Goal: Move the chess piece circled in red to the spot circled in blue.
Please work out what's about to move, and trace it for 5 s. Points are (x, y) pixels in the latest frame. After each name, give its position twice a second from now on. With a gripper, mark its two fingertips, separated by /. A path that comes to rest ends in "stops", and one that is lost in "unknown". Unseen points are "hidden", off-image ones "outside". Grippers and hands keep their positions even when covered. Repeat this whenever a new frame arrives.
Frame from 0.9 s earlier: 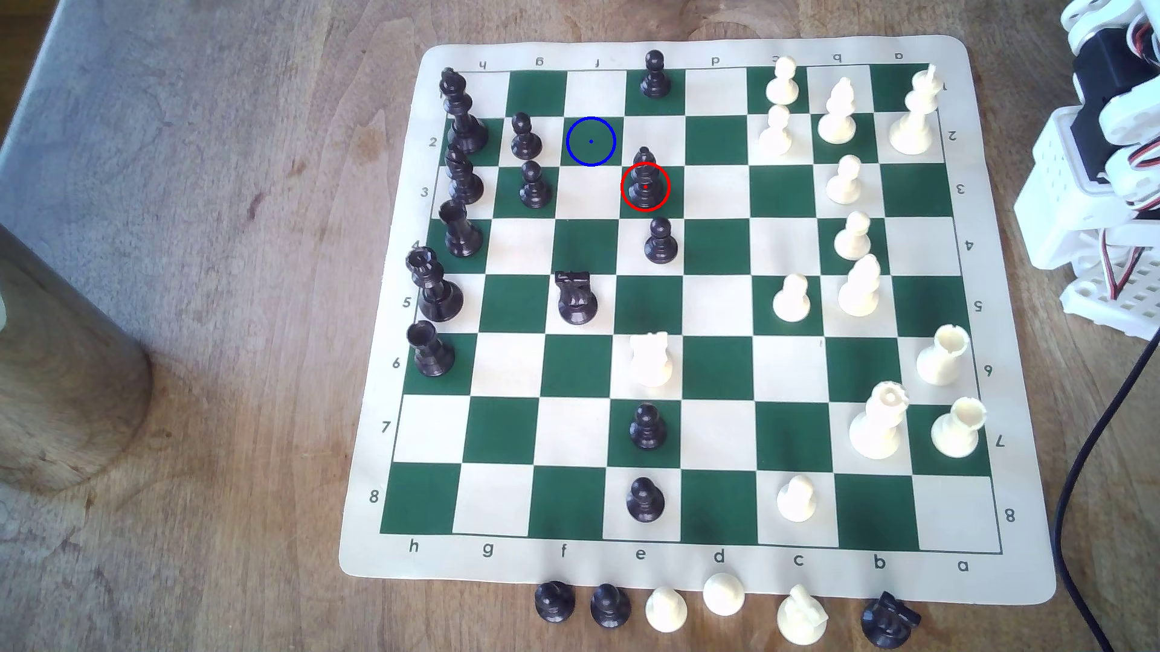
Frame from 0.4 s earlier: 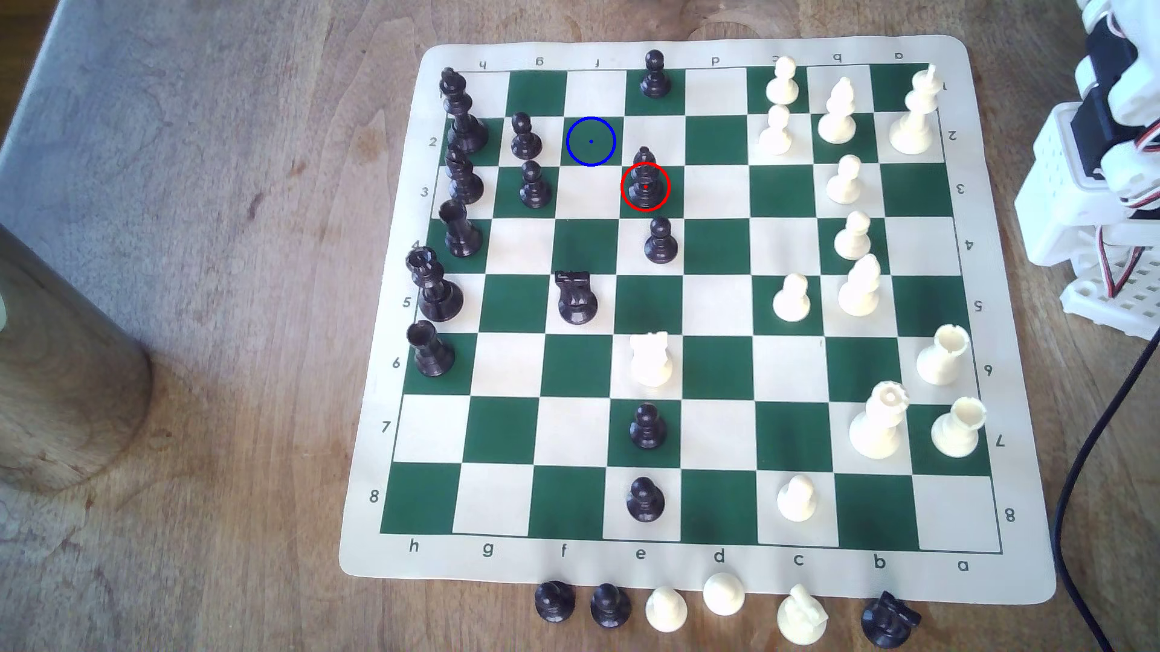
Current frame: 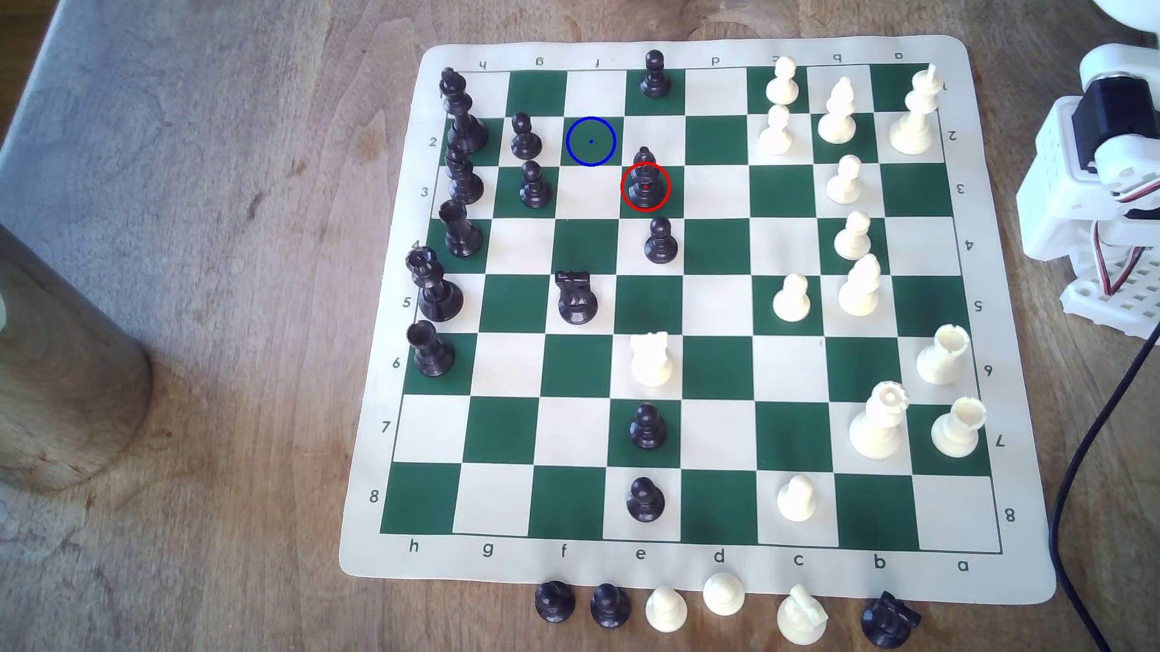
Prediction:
black chess bishop: (643, 179) (643, 179) (643, 179) (643, 179) (643, 179) (643, 179) (643, 179) (643, 179) (637, 174) (615, 149) (593, 123)
gripper: outside (775, 34)/(774, 57) (797, 94)/(788, 119) (726, 97)/(714, 123) (680, 109)/(668, 133) (667, 143)/(653, 165) (657, 165)/(644, 185) (639, 163)/(630, 176) (626, 153)/(621, 162) (589, 93)/(583, 101) (586, 100)/(580, 108)

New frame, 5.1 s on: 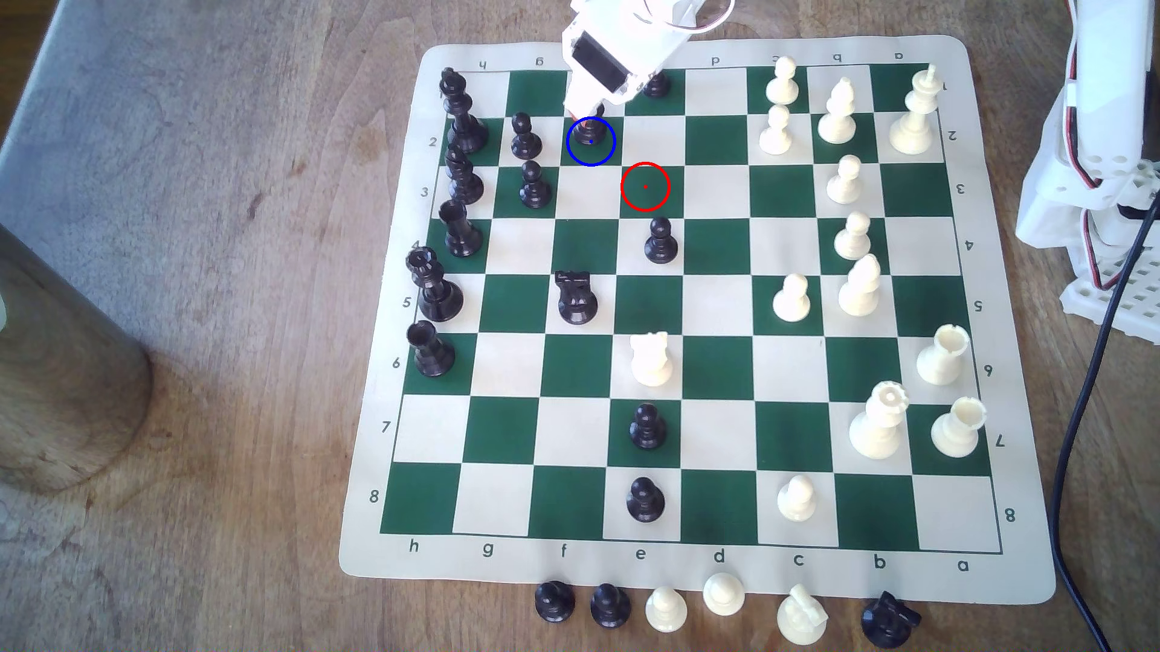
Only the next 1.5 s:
gripper: (587, 101)/(580, 108) (589, 108)/(569, 134) (647, 117)/(626, 150) (773, 122)/(757, 160)

